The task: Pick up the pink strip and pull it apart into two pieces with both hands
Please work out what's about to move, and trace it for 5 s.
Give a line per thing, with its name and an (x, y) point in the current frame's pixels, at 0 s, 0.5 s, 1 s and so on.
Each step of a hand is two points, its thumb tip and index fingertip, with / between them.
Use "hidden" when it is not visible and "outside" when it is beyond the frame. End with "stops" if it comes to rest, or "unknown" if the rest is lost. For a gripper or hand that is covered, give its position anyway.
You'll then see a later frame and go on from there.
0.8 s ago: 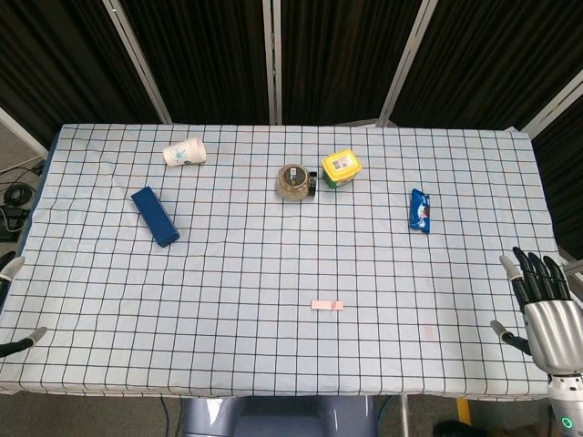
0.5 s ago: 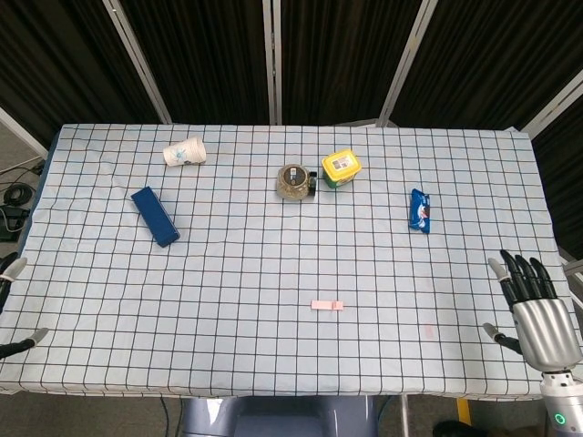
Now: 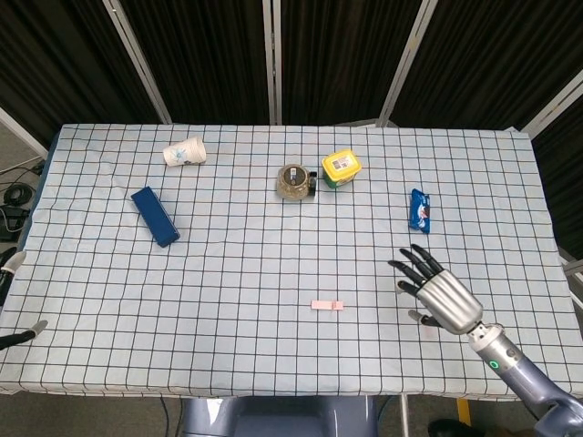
long pink strip piece: (327, 305) (327, 305) (327, 305) (327, 305) (327, 305) (327, 305) (327, 305) (327, 300) (317, 287) (291, 266) (283, 266)
short pink strip piece: (333, 305) (333, 305) (333, 305) (333, 305) (333, 305) (333, 305) (333, 305) (334, 300) (323, 285) (297, 264) (288, 264)
left robot hand: (46, 321)/(25, 252) (48, 320)/(27, 252) (48, 320)/(29, 251) (49, 320)/(30, 251) (49, 320)/(30, 251) (50, 321)/(31, 252) (52, 321)/(33, 253) (61, 318)/(44, 250) (101, 306)/(92, 237) (181, 287)/(189, 235) (224, 284)/(230, 248)
right robot hand: (410, 311)/(399, 287) (370, 315)/(361, 302) (352, 312)/(344, 306) (347, 308)/(338, 302) (342, 309)/(334, 302) (339, 310)/(333, 304) (337, 309)/(333, 304) (335, 304)/(331, 299) (323, 288)/(318, 284) (298, 265)/(294, 261) (289, 264)/(285, 259)

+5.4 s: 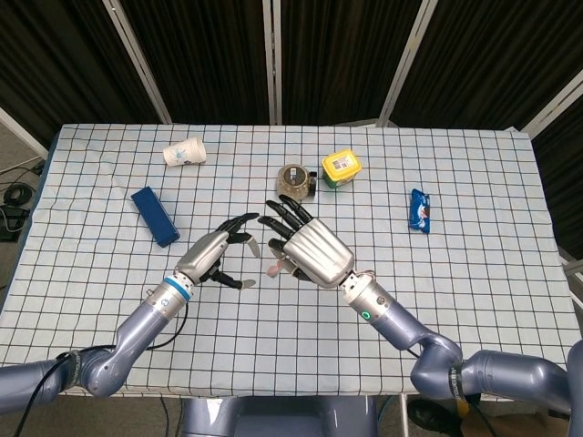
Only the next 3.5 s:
long pink strip piece: (278, 268) (277, 269) (274, 268) (272, 267) (268, 263) (236, 260) (197, 269) (177, 295)
short pink strip piece: (282, 264) (282, 264) (279, 266) (281, 264) (285, 258) (319, 252) (349, 260) (351, 265)
left robot hand: (255, 282)/(259, 257) (271, 278)/(272, 261) (272, 274)/(271, 266) (270, 271)/(263, 268) (262, 267)/(253, 267) (231, 264)/(222, 264) (192, 271)/(189, 259) (154, 272)/(150, 224)
right robot hand: (282, 264)/(279, 259) (282, 264)/(279, 259) (279, 265)/(277, 261) (281, 264)/(279, 260) (293, 258)/(290, 254) (326, 252)/(322, 249) (354, 262)/(348, 258) (394, 278)/(383, 239)

